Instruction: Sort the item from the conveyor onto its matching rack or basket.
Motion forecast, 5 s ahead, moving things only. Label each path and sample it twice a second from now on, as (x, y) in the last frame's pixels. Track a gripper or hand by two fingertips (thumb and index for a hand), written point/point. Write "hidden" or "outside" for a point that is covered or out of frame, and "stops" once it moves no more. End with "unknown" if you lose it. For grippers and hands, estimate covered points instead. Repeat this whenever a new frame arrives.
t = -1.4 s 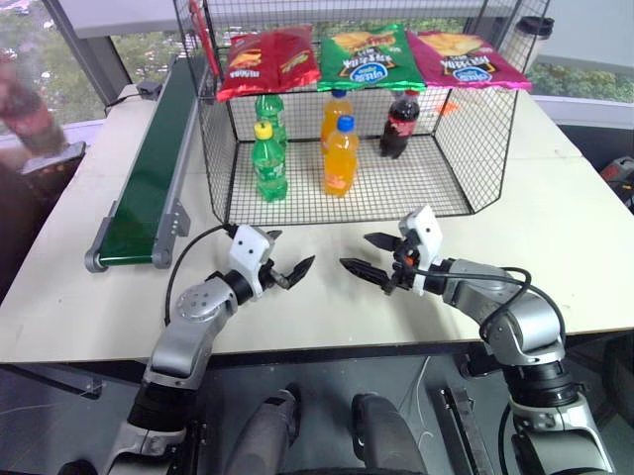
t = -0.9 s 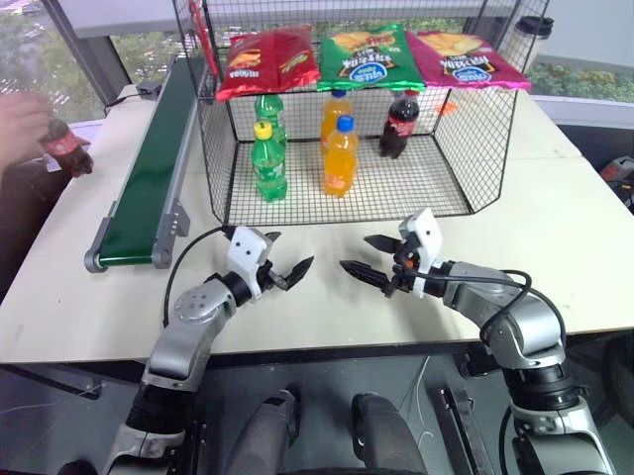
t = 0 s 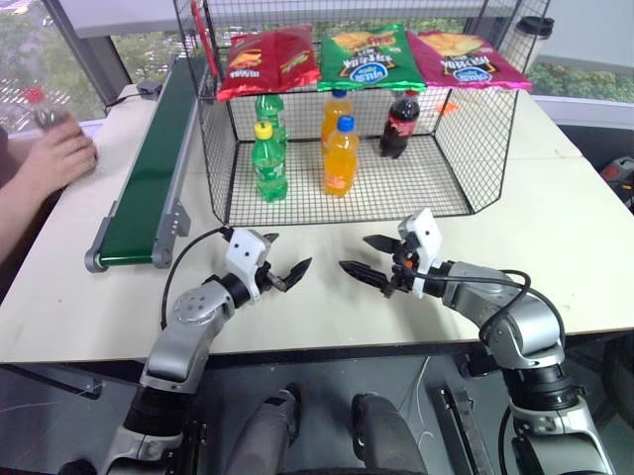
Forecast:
cola bottle with red cap: (61, 134) (115, 78) (168, 64) (158, 86) (148, 111) (136, 145) (121, 179) (139, 169) (214, 173) (272, 198) (329, 224)
left gripper: (278, 234)/(312, 257) (278, 234)/(311, 258) (274, 229)/(308, 253) (151, 193)/(201, 193) (102, 193)/(155, 185) (108, 202)/(159, 195) (117, 204)/(161, 199) (145, 187)/(186, 182) (216, 190)/(253, 196) (271, 216)/(302, 227) (326, 241)/(350, 259)
right gripper: (338, 261)/(363, 238) (337, 262)/(361, 238) (334, 260)/(358, 234) (316, 254)/(338, 218) (303, 242)/(325, 202) (299, 236)/(323, 194) (300, 236)/(324, 195) (305, 233)/(329, 192) (312, 222)/(335, 184) (318, 215)/(339, 185) (324, 208)/(343, 185)
hand on the left: (48, 131)/(78, 124) (80, 58)/(112, 64) (5, 35)/(35, 28) outside (3, 121)/(10, 93) (34, 142)/(48, 137) (56, 161)/(73, 167) (55, 166)/(71, 171) (54, 169)/(69, 175) outside outside
hand on the right: outside outside (89, 139)/(85, 144) (85, 141)/(86, 145) (87, 139)/(86, 144) (89, 138)/(83, 134) (86, 139)/(79, 129) (89, 137)/(84, 138) (92, 137)/(88, 143) stops

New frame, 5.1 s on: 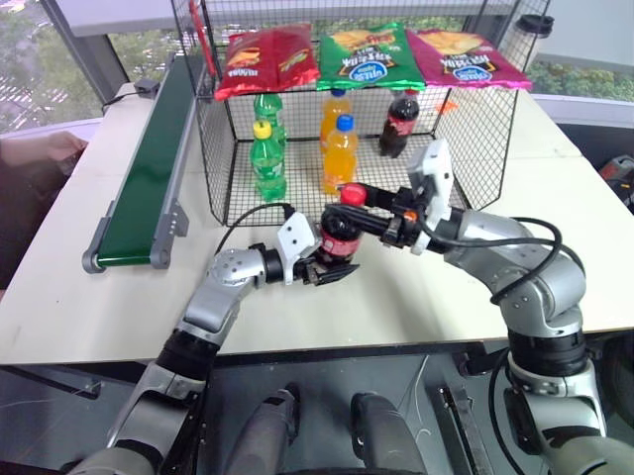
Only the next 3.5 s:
cola bottle with red cap: (341, 229) (347, 219) (371, 191) (413, 161) (418, 161) (416, 159) stops
left gripper: (337, 246)/(360, 265) (333, 241)/(357, 263) (309, 237)/(332, 272) (293, 219)/(323, 247) (290, 212)/(325, 235) (288, 215)/(322, 239) (285, 220)/(319, 243) (281, 226)/(315, 250)
right gripper: (325, 207)/(344, 185) (332, 194)/(352, 176) (363, 159)/(383, 145) (408, 128)/(430, 120) (416, 130)/(439, 121) (403, 157)/(428, 145) (387, 195)/(415, 178) (358, 238)/(386, 219)

